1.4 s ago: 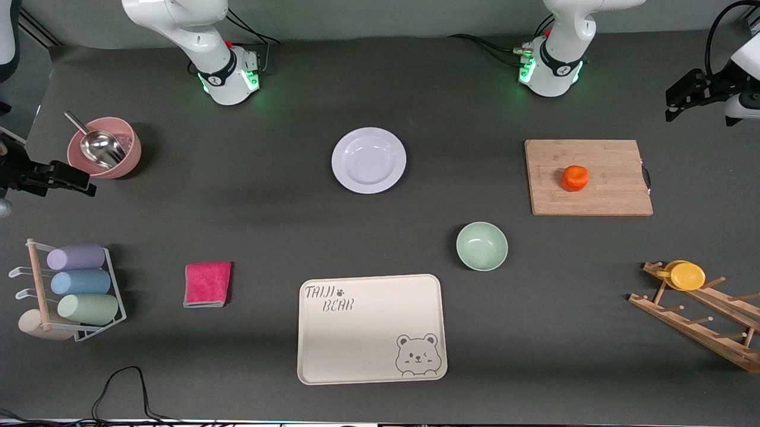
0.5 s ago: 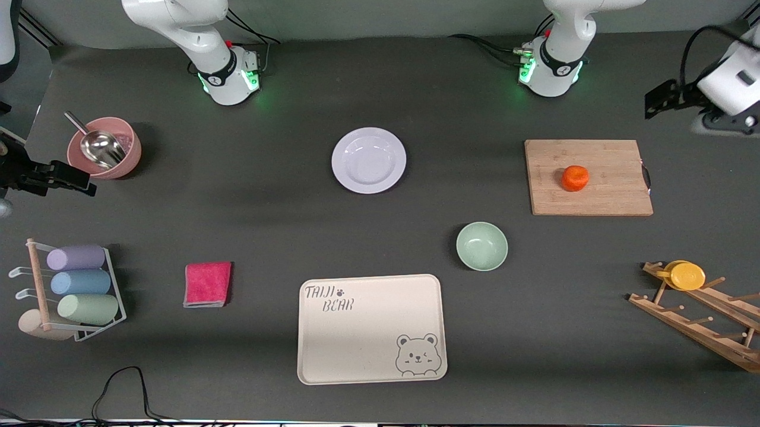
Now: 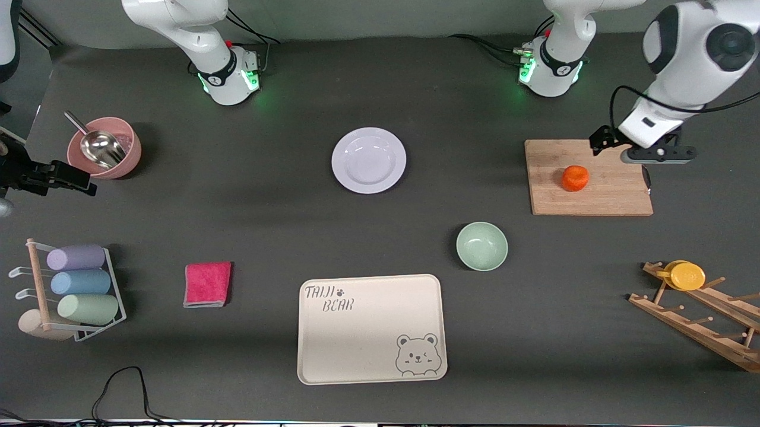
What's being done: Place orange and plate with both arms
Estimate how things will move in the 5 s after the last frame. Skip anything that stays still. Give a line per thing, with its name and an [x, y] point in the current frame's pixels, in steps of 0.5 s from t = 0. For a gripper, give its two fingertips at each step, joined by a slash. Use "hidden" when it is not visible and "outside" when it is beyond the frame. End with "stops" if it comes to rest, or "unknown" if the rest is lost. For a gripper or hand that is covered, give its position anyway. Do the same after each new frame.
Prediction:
orange: [575, 178] [574, 178] [574, 179] [561, 174] [529, 162] [497, 149] [431, 146] [381, 152] [368, 163] stops
robot's left gripper: [596, 152]/[635, 152] [570, 170]/[603, 170] [556, 180]/[587, 180] [557, 180]/[582, 180] [559, 179]/[582, 180] [510, 151]/[537, 151] [406, 143]/[430, 136] [366, 155]/[386, 147] [358, 168]/[376, 158] [364, 174]/[392, 162] [437, 178]/[474, 167]
robot's right gripper: [48, 191]/[93, 191] [50, 189]/[94, 189] [54, 186]/[98, 186] [65, 176]/[107, 175] [100, 168]/[133, 163] [153, 169]/[176, 163] [190, 184]/[201, 176] [215, 201]/[221, 192] [253, 210]/[255, 198] [274, 202]/[277, 189] [294, 186]/[298, 172]

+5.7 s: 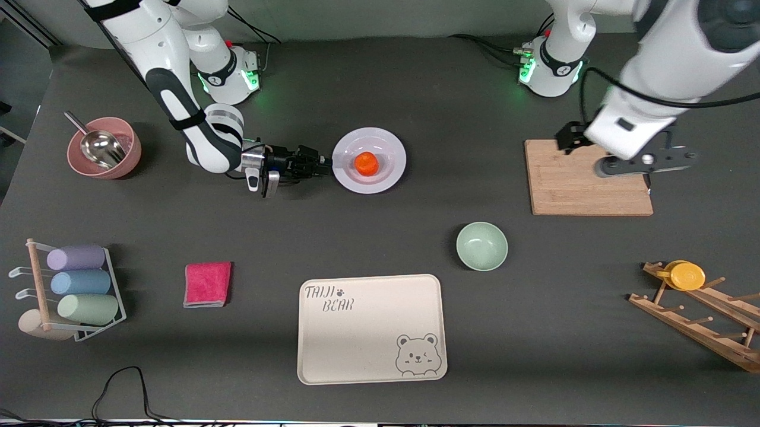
orange: [367, 164] [367, 164] [367, 164] [367, 164] [367, 164] [367, 164] [369, 160] [374, 167] [375, 177] [372, 206] [354, 264]
pale lavender plate: [368, 160] [368, 160] [368, 160] [368, 160] [368, 160] [368, 160] [371, 158] [374, 164] [376, 172] [375, 201] [356, 258]
robot's left gripper: [570, 149]/[620, 143] [627, 138]/[680, 134] [654, 124]/[710, 120] [677, 118]/[731, 114] [679, 118]/[732, 114] [674, 119]/[727, 117] [671, 116]/[724, 114] [672, 115]/[725, 113] [676, 110]/[730, 108] stops
robot's right gripper: [330, 170]/[334, 162] [331, 167]/[333, 161] [328, 165]/[330, 160] [330, 166]/[331, 161] [334, 165]/[336, 160] [339, 163]/[341, 158] [342, 159]/[343, 159] [344, 161]/[344, 161] [345, 170]/[345, 169] [340, 199]/[340, 198] [320, 256]/[320, 255]

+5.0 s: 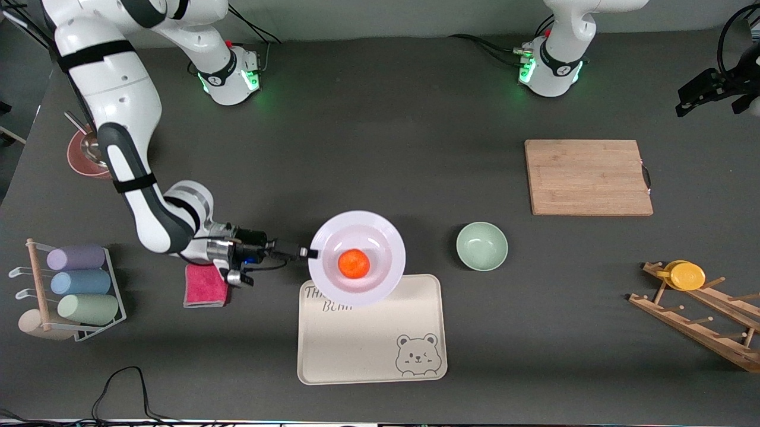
orange: [354, 263] [355, 311] [355, 322] [360, 324] [361, 327] [358, 329] [346, 326] stops
pale lavender plate: [356, 257] [357, 305] [359, 318] [363, 319] [363, 320] [358, 319] [347, 317] stops
robot's right gripper: [320, 255]/[320, 255] [323, 301]/[322, 300] [325, 312]/[325, 311] [331, 313]/[331, 313] [331, 315]/[330, 313] [316, 317]/[317, 313] [294, 315]/[298, 314] [254, 302]/[261, 308] [192, 268]/[213, 274] [94, 223]/[128, 227] [47, 189]/[88, 192]

